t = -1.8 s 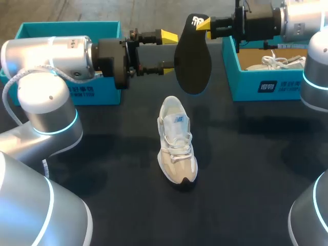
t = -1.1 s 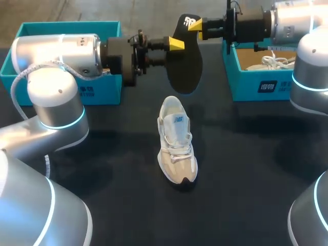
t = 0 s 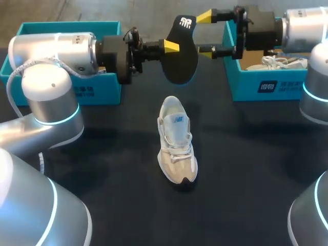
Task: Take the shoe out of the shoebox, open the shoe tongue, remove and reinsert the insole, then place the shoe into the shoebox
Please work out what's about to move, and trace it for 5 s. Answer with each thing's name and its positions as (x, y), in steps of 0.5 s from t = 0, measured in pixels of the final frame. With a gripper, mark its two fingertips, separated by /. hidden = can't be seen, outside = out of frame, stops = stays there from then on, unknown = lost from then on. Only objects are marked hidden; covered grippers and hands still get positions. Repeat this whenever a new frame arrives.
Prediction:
black and blue insole: (180, 51) (175, 50) (173, 50) (173, 52) (171, 54) (171, 54) (170, 51) (169, 59) (170, 63) (171, 65) (172, 67)
robot's left gripper: (179, 49)/(179, 51) (174, 48)/(174, 49) (171, 48)/(171, 50) (171, 49)/(171, 50) (170, 50)/(169, 53) (168, 52)/(168, 54) (168, 50)/(168, 51) (167, 52)/(166, 53) (166, 55)/(166, 55) (166, 51)/(166, 50) (168, 53)/(168, 51)
robot's right gripper: (196, 22)/(198, 48) (212, 30)/(212, 56) (229, 34)/(227, 61) stops

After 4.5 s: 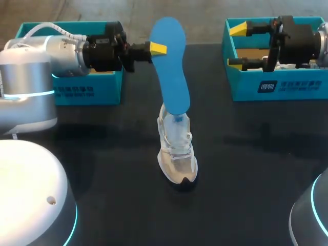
robot's right gripper: (229, 35)/(228, 61) (229, 35)/(227, 61) (219, 25)/(225, 49) (208, 10)/(223, 34) outside/(217, 10) outside/(217, 6) outside/(222, 14) (180, 4)/(216, 11) (170, 7)/(209, 8) (160, 14)/(199, 10) (152, 23)/(190, 19)

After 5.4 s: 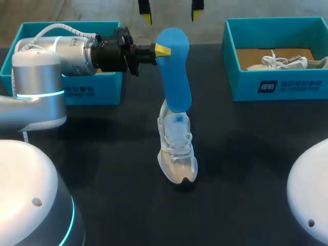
robot's right gripper: (153, 24)/(190, 20) (153, 24)/(191, 21) (157, 17)/(195, 16) (166, 17)/(204, 23) (183, 13)/(218, 25) (192, 12)/(223, 29) (201, 8)/(223, 31) (207, 12)/(223, 35) (218, 31)/(230, 53) (216, 45)/(223, 67) (218, 48)/(223, 69)

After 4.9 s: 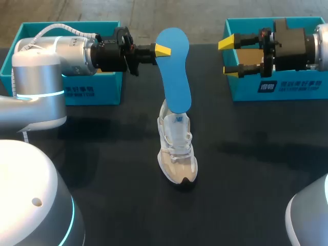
black and blue insole: (174, 70) (172, 69) (170, 54) (168, 42) (167, 40) (166, 44) (165, 49) (165, 51) (167, 50) (172, 51) (178, 52)
robot's left gripper: (170, 54)/(170, 52) (169, 55)/(169, 54) (167, 48)/(167, 48) (165, 40)/(164, 41) (164, 41)/(164, 43) (163, 48)/(163, 50) (164, 52)/(163, 54) (162, 50)/(162, 52) (165, 53)/(165, 54) (169, 53)/(169, 54) (176, 54)/(176, 55)
robot's right gripper: (219, 48)/(223, 69) (219, 48)/(224, 69) (218, 47)/(223, 69) (219, 47)/(223, 69) (218, 47)/(223, 69) (219, 47)/(223, 69) (218, 47)/(223, 69) (219, 47)/(223, 69) (218, 47)/(223, 69) (210, 49)/(215, 70) (195, 45)/(202, 65)

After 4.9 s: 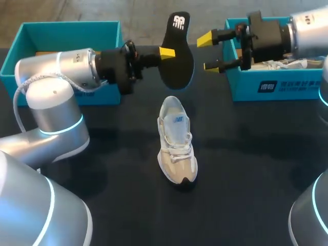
black and blue insole: (177, 52) (182, 51) (185, 50) (186, 50) (187, 49) (187, 42) (186, 32) stops
robot's left gripper: (174, 54)/(174, 55) (179, 51)/(179, 53) (184, 50)/(184, 51) (185, 50)/(185, 52) (181, 47)/(183, 59) (164, 52)/(164, 71) (151, 59)/(149, 75) (147, 62)/(146, 77) stops
robot's right gripper: (198, 45)/(204, 66) (190, 50)/(195, 65) (185, 54)/(189, 65) (186, 57)/(187, 61) (187, 58)/(187, 59) (190, 50)/(191, 51) (187, 44)/(187, 45) stops

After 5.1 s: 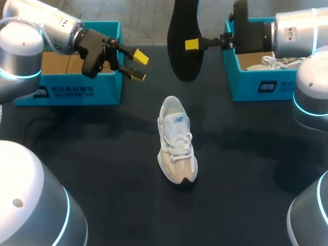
black and blue insole: (185, 31) (180, 35) (176, 43) (174, 58) (173, 60) (173, 61) (173, 68) (173, 71) (172, 74) (170, 76) (169, 77)
robot's left gripper: (147, 62)/(144, 77) (140, 68)/(136, 82) (143, 80)/(136, 91) (145, 85)/(137, 96) (144, 84)/(136, 96) (143, 84)/(135, 96) (141, 86)/(133, 98) (143, 87)/(135, 101) (144, 86)/(136, 102) (149, 80)/(139, 94) (149, 81)/(140, 96)
robot's right gripper: (186, 45)/(186, 45) (181, 47)/(181, 47) (178, 59)/(179, 59) (176, 76)/(176, 76) (175, 78)/(175, 78) (175, 79)/(175, 79) (175, 85)/(175, 85) (176, 90)/(176, 90) (173, 90)/(173, 89) (171, 92)/(171, 92) (170, 96)/(170, 96)

